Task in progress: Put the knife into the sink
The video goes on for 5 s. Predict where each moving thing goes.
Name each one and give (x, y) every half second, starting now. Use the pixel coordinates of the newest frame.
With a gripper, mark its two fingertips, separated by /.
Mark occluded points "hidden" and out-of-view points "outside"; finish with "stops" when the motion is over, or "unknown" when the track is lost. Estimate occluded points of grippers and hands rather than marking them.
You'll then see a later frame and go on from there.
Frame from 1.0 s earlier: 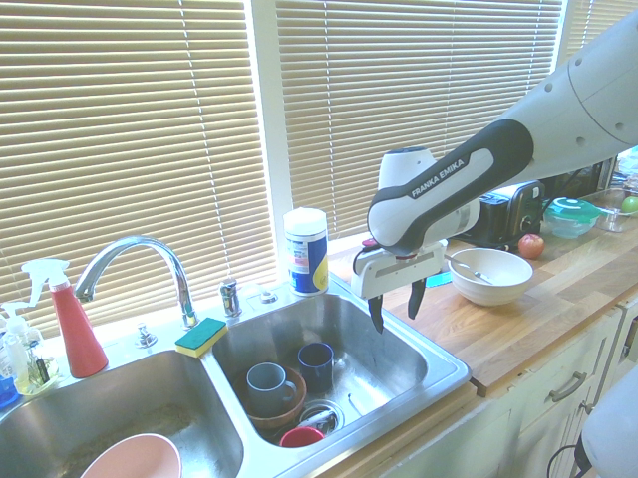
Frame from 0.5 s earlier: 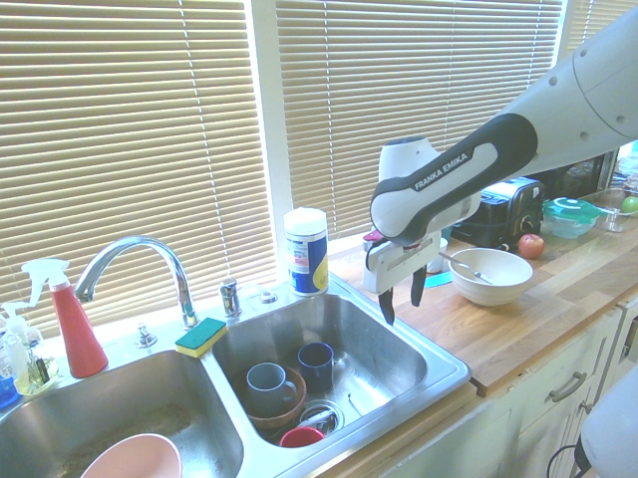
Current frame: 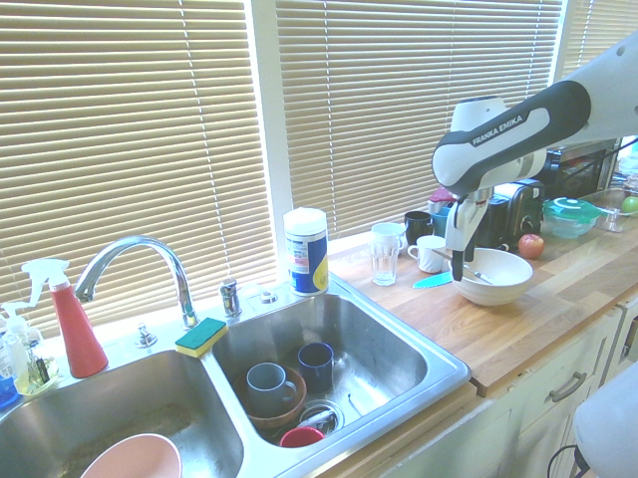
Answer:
silver table knife: (463, 266) (469, 267) (480, 268) (481, 268) (481, 268) (481, 268) (481, 251) (480, 233) (463, 227) (393, 265) (329, 316)
robot gripper: (458, 280)/(469, 261) (479, 279)/(493, 263) (477, 273)/(492, 259) (477, 271)/(492, 259) (478, 276)/(491, 266) (479, 281)/(491, 274) (481, 266)/(489, 261) (483, 249)/(488, 245) (465, 243)/(470, 240) (391, 279)/(400, 275) (329, 331)/(338, 328)

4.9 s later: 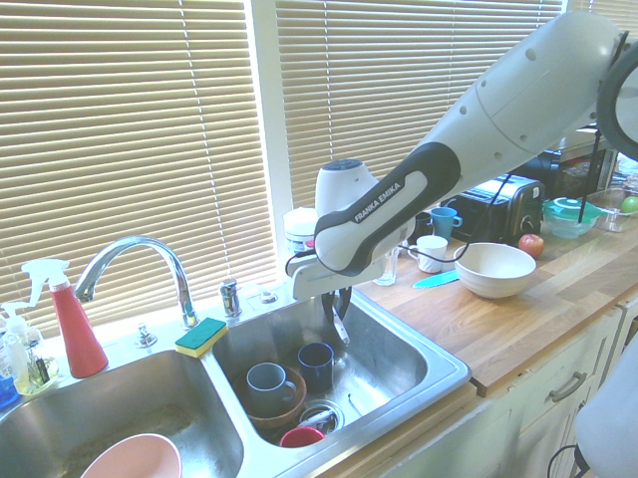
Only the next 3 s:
silver table knife: (331, 307) (324, 343) (319, 373) (317, 392) (315, 403) stops
robot gripper: (331, 322)/(340, 319) (323, 358)/(332, 355) (318, 386)/(327, 383) (314, 404)/(323, 401) (312, 414)/(321, 411) stops

